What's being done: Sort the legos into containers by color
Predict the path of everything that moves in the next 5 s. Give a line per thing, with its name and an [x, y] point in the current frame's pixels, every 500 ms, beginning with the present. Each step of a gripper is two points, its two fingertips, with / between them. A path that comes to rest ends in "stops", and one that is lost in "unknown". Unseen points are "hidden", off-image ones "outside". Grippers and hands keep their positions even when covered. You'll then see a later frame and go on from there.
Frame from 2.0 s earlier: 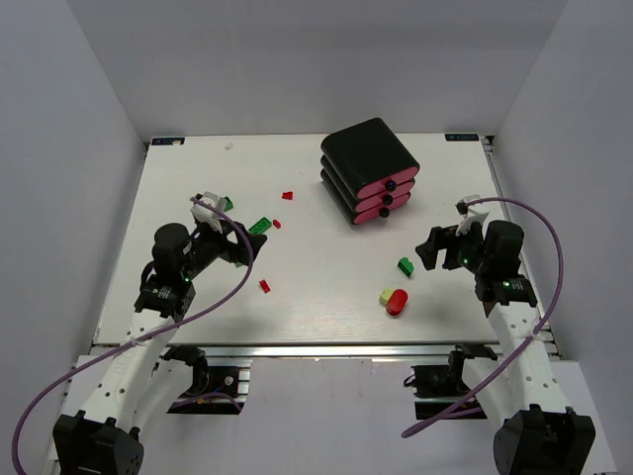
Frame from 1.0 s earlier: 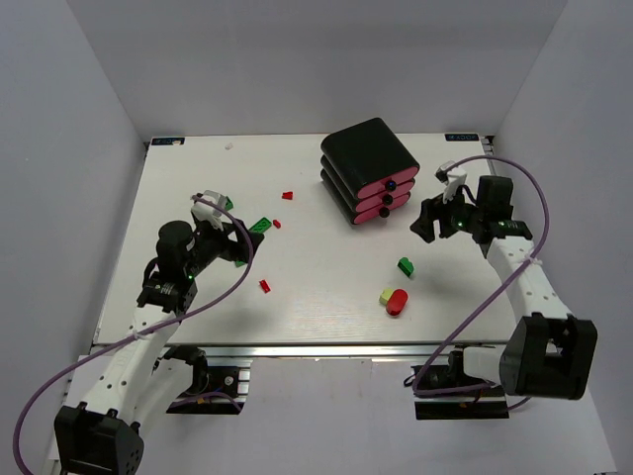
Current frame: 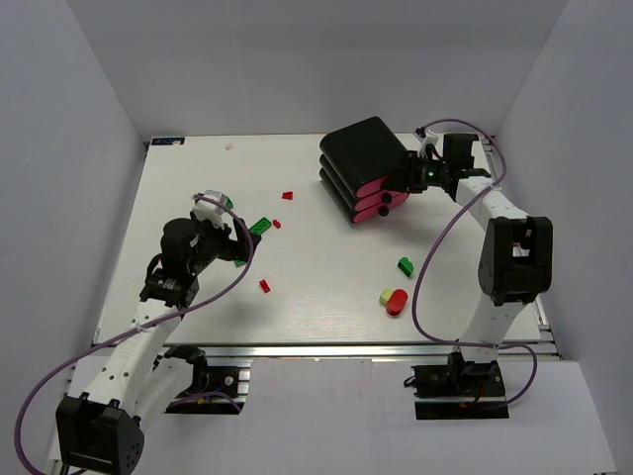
pink drawer with black knob: [375, 166] [381, 175] [387, 182] stops
chunky green brick: [405, 266] [405, 266] [405, 266] [405, 266] [405, 266] [405, 257] [402, 196] [390, 178] [390, 190] stops
robot's left gripper: [232, 229]/[259, 235] [230, 229]/[258, 235] [224, 231]/[253, 235] [227, 235]/[246, 237] [225, 238]/[251, 239] [225, 238]/[251, 240] [230, 240]/[255, 242] [231, 243]/[258, 245] [235, 245]/[258, 247] [230, 254]/[252, 251] [227, 259]/[248, 255]
robot's right gripper: [381, 186]/[388, 186] [392, 202]/[399, 202] [389, 211]/[408, 207] [405, 239]/[417, 232] [398, 268]/[416, 254] [403, 269]/[408, 264] [400, 197]/[404, 189] [389, 180]/[393, 173] [392, 172]/[394, 168] [388, 224]/[404, 209] [397, 227]/[412, 213]

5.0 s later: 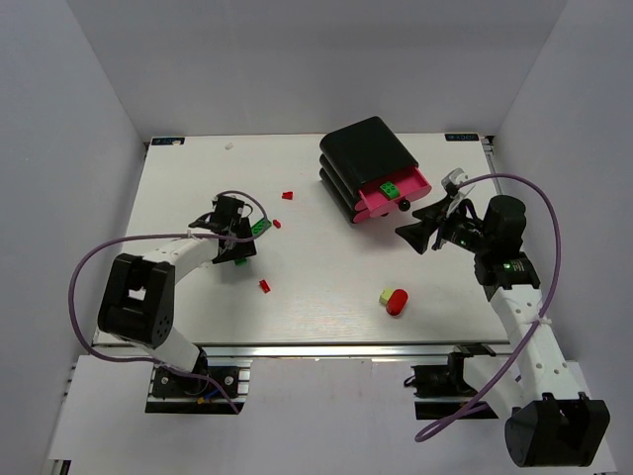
long green brick: [236, 258] [236, 258] [248, 248] [313, 194] hidden hidden hidden hidden [384, 204] hidden [384, 206]
robot's left gripper: [227, 258]/[249, 254] [229, 259]/[243, 256] [234, 258]/[244, 256] [300, 202]/[309, 205] [381, 174]/[389, 179] [378, 177]/[395, 185] [337, 184]/[337, 184] [213, 249]/[243, 249] [180, 257]/[210, 248] [198, 254]/[223, 250] [246, 244]/[259, 245]
robot's right gripper: [396, 227]/[412, 212] [399, 227]/[414, 214] [402, 227]/[416, 215] [418, 216]/[418, 216] [423, 213]/[423, 213] [419, 216]/[423, 214] [391, 254]/[396, 235] [309, 253]/[300, 224] [271, 236]/[266, 211] [267, 235]/[266, 214] [334, 158]/[350, 137]

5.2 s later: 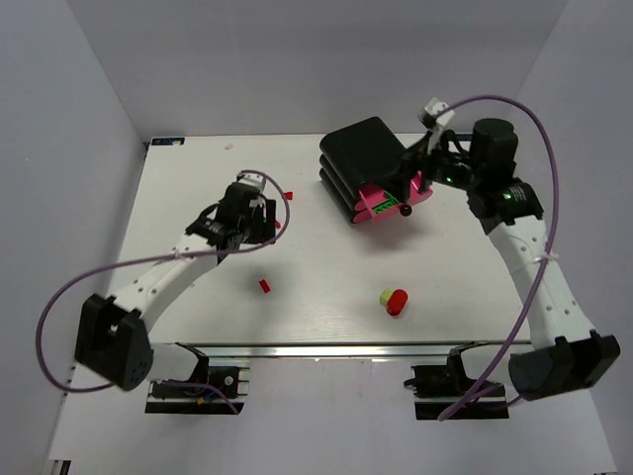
long green brick: hidden [260, 228] [260, 228] [261, 224] [286, 193] [353, 188] [397, 200] [401, 202] stops
robot's left gripper: [245, 230]/[271, 232] [247, 216]/[270, 222] [250, 223]/[272, 230] [256, 226]/[266, 229] [287, 187]/[297, 190] [390, 181]/[399, 187] [388, 177]/[403, 185] [313, 163]/[315, 163] [218, 208]/[243, 201] [215, 212]/[238, 203] [223, 206]/[230, 203]
robot's right gripper: [373, 180]/[393, 158] [396, 234]/[398, 211] [397, 241]/[399, 214] [396, 241]/[399, 214] [399, 219]/[399, 219] [411, 207]/[411, 207] [413, 205]/[413, 205] [411, 208]/[411, 208] [406, 213]/[413, 204] stops

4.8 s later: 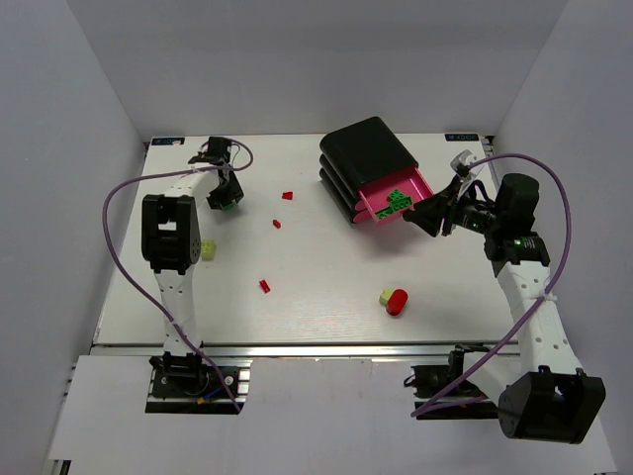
pink drawer with black knob: [394, 192] [395, 194] [395, 194] [395, 194] [395, 194] [395, 195] [395, 196] [394, 195] [384, 179] [373, 164] [372, 162]
small square green brick: [228, 205] [242, 200] hidden [384, 195] [383, 199] [383, 202] [384, 203] [383, 202] [379, 192] hidden hidden
robot's left gripper: [219, 207]/[234, 201] [241, 201]/[250, 198] [355, 172]/[363, 174] [383, 184]/[395, 187] [387, 175]/[396, 178] [270, 212]/[294, 222] [223, 244]/[252, 249] [214, 243]/[243, 246] stops
robot's right gripper: [406, 213]/[413, 204] [408, 210]/[411, 207] [412, 207]/[412, 207] [413, 206]/[413, 206] [403, 223]/[410, 211] [395, 259]/[402, 239] [424, 236]/[424, 236] [420, 218]/[420, 218] [410, 187]/[410, 187] [399, 177]/[399, 177] [386, 194]/[401, 192]

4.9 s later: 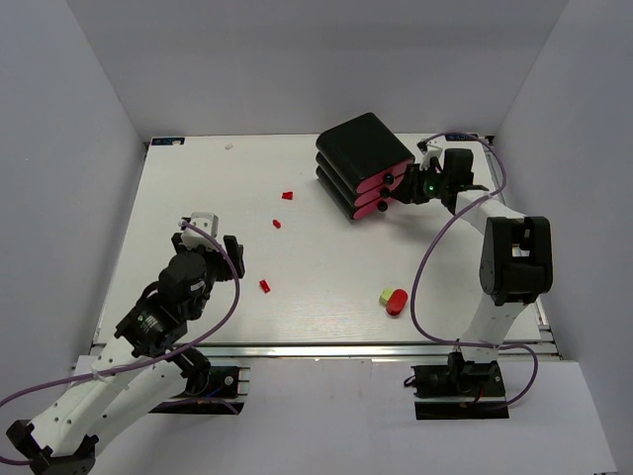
pink drawer with black knob: [370, 176] [370, 176] [372, 178] [378, 186] [383, 192] stops
robot's left gripper: [210, 243]/[241, 245] [210, 243]/[241, 245] [210, 243]/[241, 245] [209, 243]/[240, 245] [209, 243]/[240, 245] [209, 242]/[240, 245] [210, 243]/[241, 245] [211, 243]/[242, 246] [211, 243]/[242, 246] [227, 241]/[257, 249] [318, 272]/[334, 278]
robot's right gripper: [392, 194]/[400, 192] [383, 196]/[395, 194] [381, 196]/[386, 195] [389, 207]/[395, 207] [394, 216]/[407, 214] [400, 261]/[410, 238] [403, 302]/[405, 272] [401, 312]/[403, 282] [393, 316]/[394, 288] [392, 314]/[393, 292] [382, 303]/[378, 279]

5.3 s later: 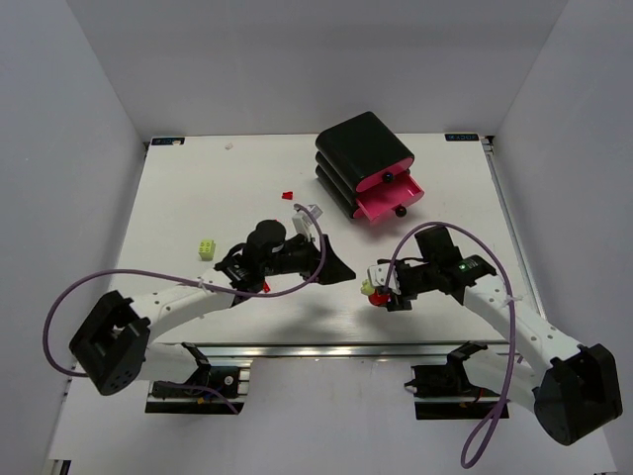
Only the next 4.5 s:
large red oval brick: [380, 296] [375, 291] [375, 289] [380, 282] [386, 230] [379, 203] stops
small lime brick: [368, 288] [363, 282] hidden [353, 261] [323, 250] [308, 258] [307, 261] [315, 259] [320, 256] [322, 254]
robot's left gripper: [341, 271]/[355, 275] [358, 279]/[371, 282] [364, 278]/[372, 280] [351, 262]/[359, 263] [319, 250]/[329, 252] [302, 260]/[312, 262] [299, 261]/[309, 264] [311, 260]/[321, 262] [315, 257]/[325, 259] [332, 243]/[343, 246]
robot's right gripper: [377, 304]/[372, 280] [371, 297]/[367, 272] [372, 295]/[368, 270] [377, 295]/[374, 270] [381, 241]/[392, 220] [371, 197]/[384, 179] [372, 201]/[385, 185] [373, 202]/[386, 186] [376, 205]/[393, 184] [406, 195]/[406, 195]

